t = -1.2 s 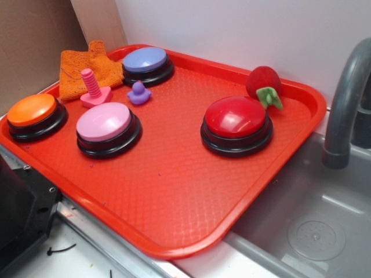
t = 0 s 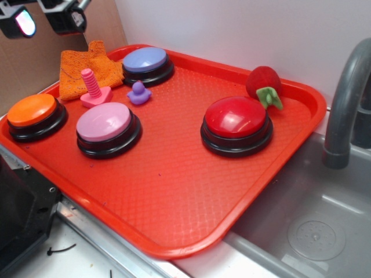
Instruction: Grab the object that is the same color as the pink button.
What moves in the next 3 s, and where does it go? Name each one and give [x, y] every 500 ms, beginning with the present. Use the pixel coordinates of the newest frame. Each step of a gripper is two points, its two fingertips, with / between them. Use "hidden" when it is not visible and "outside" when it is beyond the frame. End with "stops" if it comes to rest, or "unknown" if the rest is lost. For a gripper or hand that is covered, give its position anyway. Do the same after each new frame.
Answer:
pink plastic toy bolt: [94, 91] [94, 91] [94, 91] [94, 91] [91, 92] [92, 73] [101, 28]
robot's right gripper: [37, 39]/[78, 34] [49, 54]/[90, 49] [63, 76]/[102, 72] [70, 92]/[108, 88] [82, 93]/[105, 91] [82, 88]/[102, 86] [96, 24]/[119, 20]

